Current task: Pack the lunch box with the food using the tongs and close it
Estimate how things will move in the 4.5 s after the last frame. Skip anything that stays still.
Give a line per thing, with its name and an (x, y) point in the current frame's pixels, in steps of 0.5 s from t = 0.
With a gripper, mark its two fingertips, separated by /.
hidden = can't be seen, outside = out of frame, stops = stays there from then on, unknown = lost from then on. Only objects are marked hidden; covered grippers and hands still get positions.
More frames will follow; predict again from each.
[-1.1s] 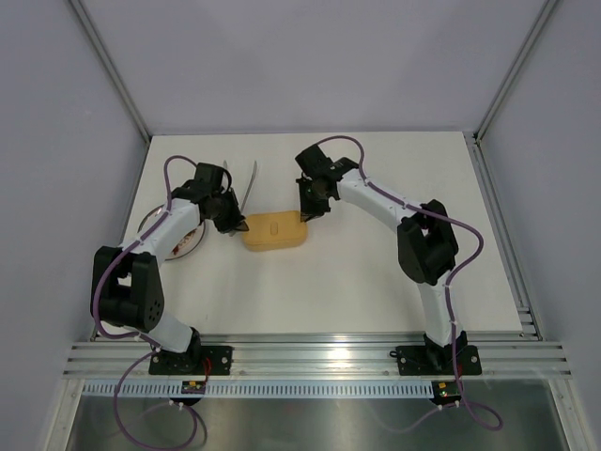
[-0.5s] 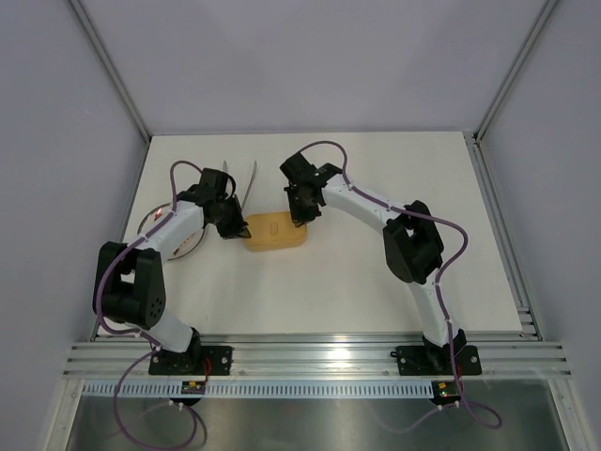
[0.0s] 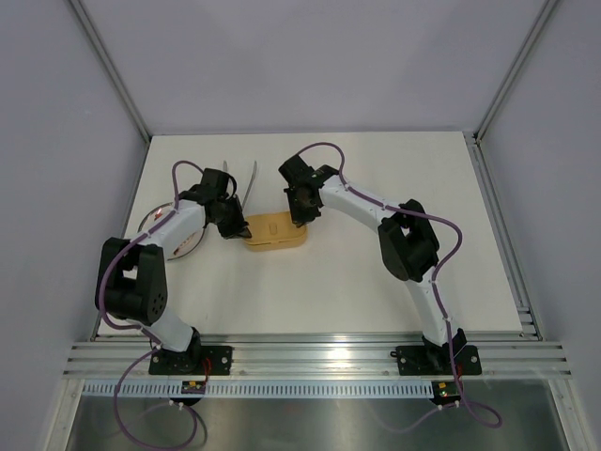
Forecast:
robot's left gripper: (251, 235)/(251, 235) (252, 236)/(252, 236) (250, 236)/(250, 236) (245, 227)/(247, 226) (249, 232)/(250, 231) (250, 215)/(252, 214) (254, 237)/(257, 236) (250, 217)/(253, 216) (252, 227)/(255, 227) (209, 195)/(236, 189)
robot's right gripper: (298, 225)/(299, 225) (295, 216)/(300, 216) (292, 212)/(301, 211) (283, 221)/(292, 219) (284, 225)/(293, 224) (283, 212)/(292, 211) (289, 230)/(298, 229) (283, 209)/(292, 208) (286, 222)/(295, 220) (316, 184)/(352, 182)

